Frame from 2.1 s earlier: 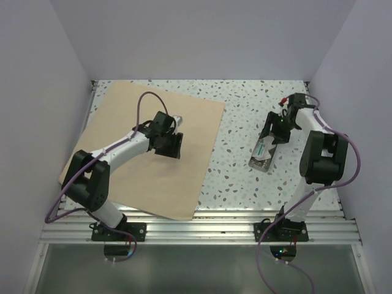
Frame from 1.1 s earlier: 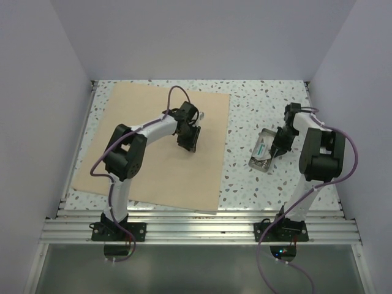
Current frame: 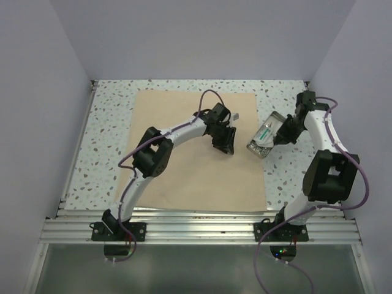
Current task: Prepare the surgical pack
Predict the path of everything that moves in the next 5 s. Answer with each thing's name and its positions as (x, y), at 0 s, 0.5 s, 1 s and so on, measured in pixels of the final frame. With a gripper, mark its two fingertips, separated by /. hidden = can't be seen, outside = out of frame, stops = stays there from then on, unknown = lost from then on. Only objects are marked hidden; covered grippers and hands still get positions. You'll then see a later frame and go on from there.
metal tray with surgical supplies: (267, 134) (233, 140) (206, 150) (199, 158) (200, 158) (200, 158) (195, 155) (184, 154) (184, 154) (185, 154) (190, 151)
robot's left gripper: (227, 152)/(232, 153) (159, 124)/(171, 121) (133, 140)/(146, 136) (141, 150)/(154, 146) (152, 156)/(154, 155) (159, 156)/(159, 156) (160, 139)/(162, 138) (150, 132)/(154, 131) (156, 154)/(162, 153) (162, 155)/(167, 154) (168, 153)/(172, 152)
robot's right gripper: (275, 144)/(275, 144) (242, 147)/(242, 148) (211, 160)/(212, 160) (203, 163)/(209, 168) (221, 129)/(226, 132) (226, 136)/(226, 136) (226, 150)/(226, 150) (217, 144)/(217, 144) (206, 151)/(214, 152) (204, 155)/(211, 155) (211, 150)/(212, 150)

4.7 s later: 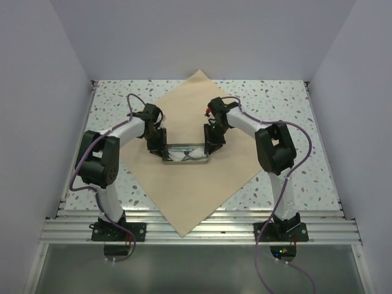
metal tray with surgical supplies: (186, 154) (191, 150) stops
robot's left gripper: (164, 156)/(168, 155) (170, 151)/(174, 151) (172, 151)/(177, 150) (172, 151)/(177, 150) (172, 151)/(177, 150) (172, 150)/(177, 150) (161, 145)/(169, 144) (156, 145)/(165, 144) (126, 145)/(134, 141) (119, 159)/(127, 154) (119, 162)/(127, 157)
robot's right gripper: (205, 153)/(209, 153) (213, 149)/(214, 149) (215, 148)/(216, 148) (214, 149)/(216, 149) (214, 150)/(216, 150) (213, 152)/(216, 152) (212, 147)/(231, 145) (213, 169)/(233, 161) (189, 235)/(196, 221) (179, 240)/(183, 231) (180, 239)/(183, 232)

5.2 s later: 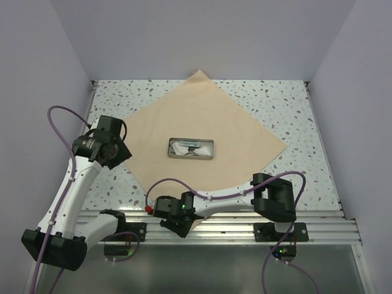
beige cloth: (192, 147) (192, 146) (194, 139) (195, 131) (195, 129) stops
robot's left gripper: (119, 162)/(127, 157) (119, 162)/(127, 157) (119, 154)/(127, 150) (126, 148)/(134, 144) (128, 148)/(136, 145) (131, 146)/(137, 143) (132, 142)/(139, 140) (135, 143)/(141, 141) (137, 144)/(142, 142) (141, 148)/(145, 147) (145, 150)/(147, 150)
robot's right gripper: (181, 236)/(182, 232) (182, 226)/(182, 226) (182, 157)/(182, 157) (186, 112)/(186, 112) (186, 97)/(186, 97) (191, 95)/(191, 95) (191, 107)/(192, 107) (191, 106)/(191, 106) (191, 106)/(191, 106) (187, 109)/(198, 108) (227, 128)/(228, 128)

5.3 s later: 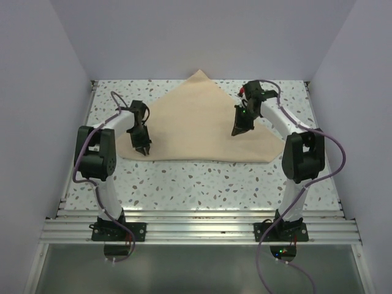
robot's left gripper: (146, 154)/(148, 153) (146, 155)/(148, 154) (151, 149)/(152, 149) (147, 157)/(147, 157) (124, 155)/(125, 155) (138, 150)/(140, 149) (147, 151)/(150, 150) (141, 145)/(145, 144) (103, 131)/(114, 125) (103, 137)/(113, 132) (108, 133)/(108, 132)
robot's right gripper: (233, 135)/(233, 135) (231, 163)/(231, 163) (227, 145)/(227, 145) (240, 163)/(241, 163) (258, 157)/(259, 158) (244, 151)/(244, 151) (248, 152)/(248, 152) (232, 158)/(233, 158) (231, 148)/(239, 151) (232, 148)/(240, 151) (233, 149)/(242, 152)

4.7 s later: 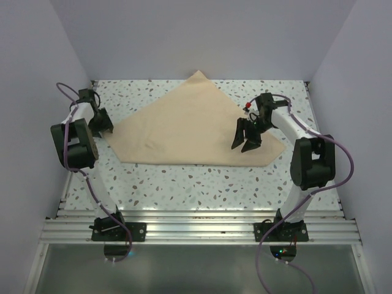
beige cloth: (195, 130) (196, 130) (200, 129) (204, 128) (209, 128) stops
robot's left gripper: (102, 137)/(111, 132) (111, 132)/(111, 132) (135, 116)/(135, 116) (184, 118)/(184, 118) (200, 123)/(200, 123) (209, 129)/(209, 129) (212, 131)/(212, 131) (215, 133)/(215, 133) (218, 133)/(219, 133) (207, 123)/(218, 122) (173, 136)/(181, 137)
robot's right gripper: (232, 148)/(241, 151) (234, 156)/(243, 159) (237, 164)/(240, 165) (237, 164)/(239, 165) (237, 164)/(239, 165) (237, 164)/(239, 165) (237, 165)/(239, 165) (237, 164)/(239, 165) (237, 164)/(239, 165) (242, 136)/(256, 142) (275, 139)/(285, 146)

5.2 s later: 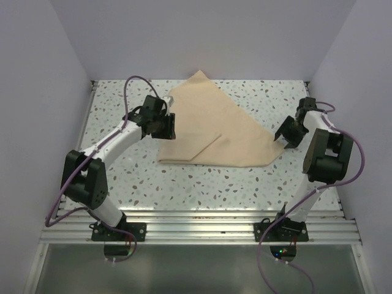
beige cloth: (210, 128) (210, 128) (208, 128) (197, 124) (194, 122) (192, 122) (192, 122) (192, 122) (192, 122) (192, 122) (191, 131)
robot's left gripper: (167, 137)/(175, 137) (165, 131)/(173, 132) (150, 129)/(158, 129) (143, 136)/(151, 134) (147, 153)/(153, 151) (150, 156)/(156, 154) (150, 156)/(156, 154) (159, 127)/(160, 127) (178, 113)/(178, 113) (179, 117)/(179, 117) (174, 128)/(174, 128)
robot's right gripper: (275, 141)/(285, 147) (276, 146)/(285, 153) (272, 136)/(272, 136) (205, 116)/(205, 116) (174, 119)/(174, 119) (161, 128)/(161, 128) (160, 136)/(160, 136) (180, 119)/(191, 121) (201, 113)/(201, 114) (205, 119)/(205, 119) (206, 130)/(207, 130)

